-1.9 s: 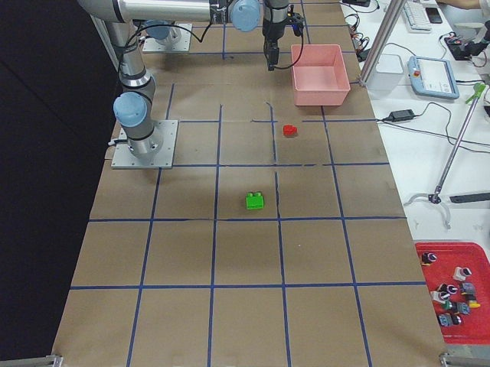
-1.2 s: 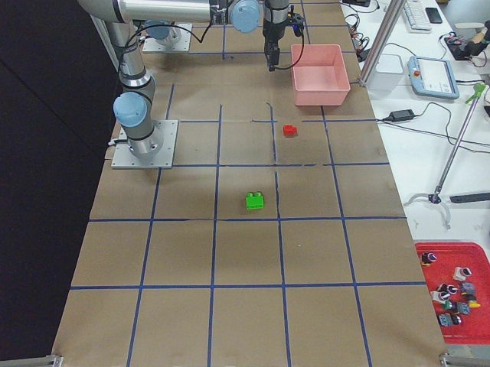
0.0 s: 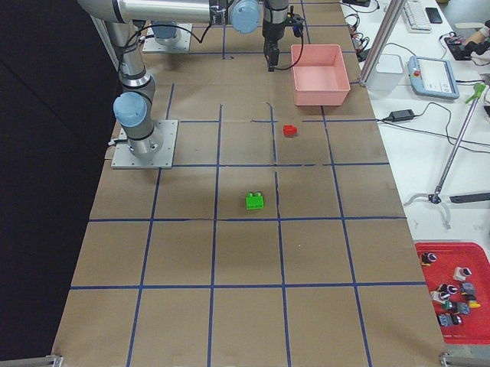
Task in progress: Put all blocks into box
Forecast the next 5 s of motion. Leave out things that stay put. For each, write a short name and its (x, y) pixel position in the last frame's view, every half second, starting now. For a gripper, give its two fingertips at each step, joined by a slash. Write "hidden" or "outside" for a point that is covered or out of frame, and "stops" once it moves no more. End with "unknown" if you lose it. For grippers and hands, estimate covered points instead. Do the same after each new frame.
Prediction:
robot's left gripper: outside outside outside outside (255, 2)/(256, 9) (251, 9)/(252, 16) (249, 9)/(250, 16) (249, 11)/(250, 17) (249, 13)/(250, 17) (256, 1)/(256, 6) outside
robot's right gripper: (268, 56)/(271, 71) (268, 59)/(272, 75) (274, 86)/(279, 103) (274, 123)/(278, 143) (264, 153)/(265, 174) (263, 171)/(264, 191) (262, 182)/(266, 201) (260, 187)/(264, 206) (256, 191)/(260, 210) (254, 192)/(257, 211) (254, 196)/(256, 209)

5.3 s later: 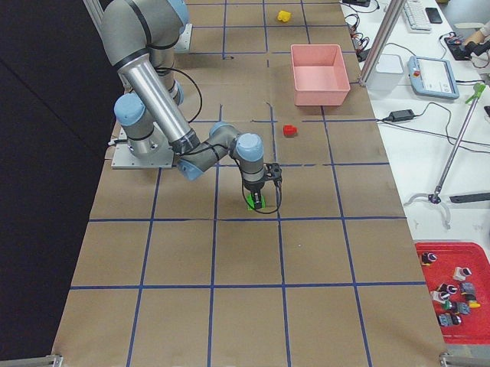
green block: (256, 201) (280, 164) (305, 126) (310, 93) (310, 70) (315, 53) (309, 65) hidden hidden hidden hidden
blue block: hidden hidden (325, 61) (317, 64) (312, 65) stops
robot's left gripper: outside (305, 1)/(307, 6) (313, 32)/(317, 38) (316, 48)/(320, 54) (316, 28)/(323, 38) outside/(316, 3) outside outside outside (291, 2)/(283, 8) (290, 13)/(283, 19)
robot's right gripper: (255, 196)/(257, 208) (269, 181)/(272, 194) (305, 129)/(315, 137) (308, 84)/(319, 90) (304, 64)/(313, 71) (313, 47)/(322, 54) (315, 42)/(327, 51) (317, 43)/(331, 54) (305, 65)/(317, 77) (297, 92)/(305, 105) (290, 110)/(294, 123)

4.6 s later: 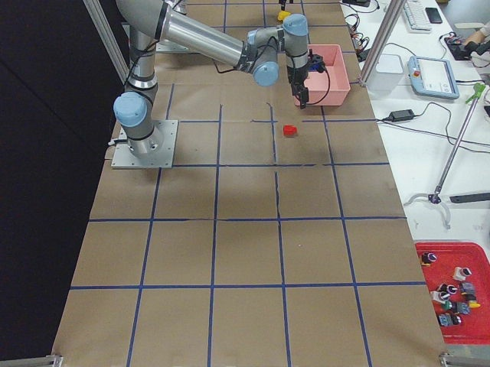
red block: (289, 130) (290, 130) (290, 130) (290, 130) (291, 127) (297, 118) (308, 105) (315, 92) (319, 80) (323, 68) (321, 60)
yellow block: (284, 16) (285, 16) (285, 15) (286, 15) hidden hidden (311, 4) (313, 20) (316, 49) (320, 77) (320, 82)
robot's left gripper: (291, 4)/(283, 10) (290, 14)/(282, 20) (286, 15)/(280, 20) (286, 15)/(282, 19) (291, 0)/(287, 5) outside outside (312, 20)/(317, 26) (316, 47)/(322, 52) (316, 42)/(325, 50) (310, 10)/(318, 19)
robot's right gripper: (296, 95)/(303, 108) (290, 112)/(294, 126) (287, 119)/(290, 132) (285, 122)/(287, 136) (285, 126)/(286, 133) (288, 123)/(289, 128) (300, 107)/(302, 112) (308, 98)/(312, 102) (315, 81)/(319, 86) (315, 69)/(318, 75) (312, 56)/(315, 62)

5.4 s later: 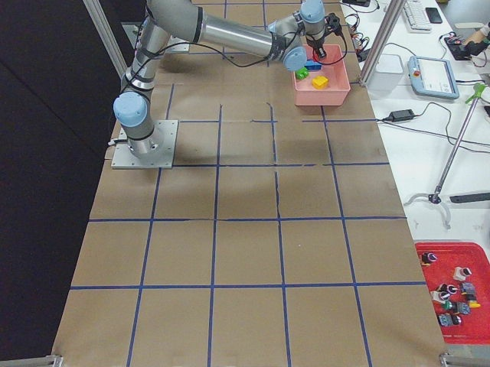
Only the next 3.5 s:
red block: (318, 55) (311, 72) (308, 78) stops
robot's right gripper: (316, 49)/(320, 58) (316, 46)/(325, 61) (306, 49)/(315, 64) (262, 39)/(269, 56) (246, 43)/(250, 58) (246, 47)/(249, 62) stops

